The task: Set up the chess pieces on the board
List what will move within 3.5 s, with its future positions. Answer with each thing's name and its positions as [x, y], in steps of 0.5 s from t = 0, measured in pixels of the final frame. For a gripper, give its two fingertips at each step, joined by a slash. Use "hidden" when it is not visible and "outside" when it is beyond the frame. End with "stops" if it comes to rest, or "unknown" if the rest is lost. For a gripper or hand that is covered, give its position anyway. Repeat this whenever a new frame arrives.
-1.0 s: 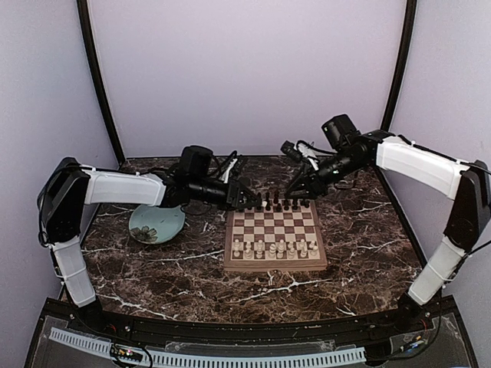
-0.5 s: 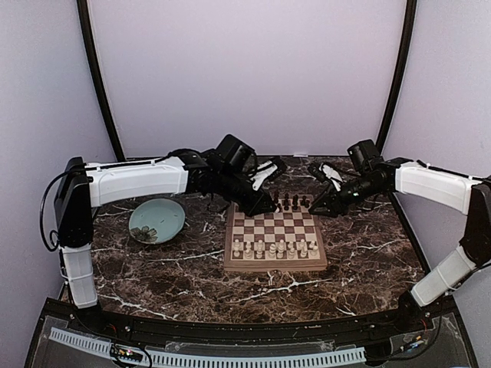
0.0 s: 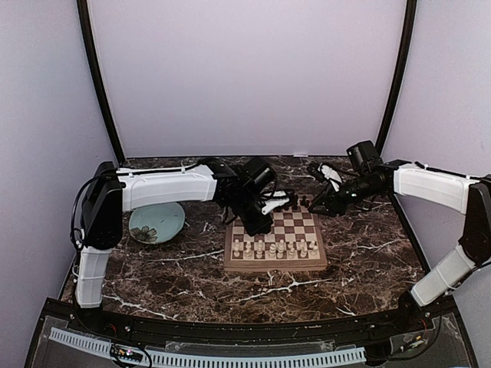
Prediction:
robot's left gripper: [267, 229]/[268, 232] [269, 237]/[271, 240] [271, 241]/[272, 244] [270, 241]/[271, 244] [268, 241]/[270, 246] [268, 238]/[271, 246] [257, 208]/[262, 219] [218, 156]/[229, 167]
robot's right gripper: [309, 210]/[313, 203] [309, 212]/[313, 205] [309, 212]/[313, 205] [309, 213]/[313, 206] [309, 214]/[313, 208] [309, 215]/[313, 208] [311, 199]/[315, 191] [323, 174]/[333, 165]

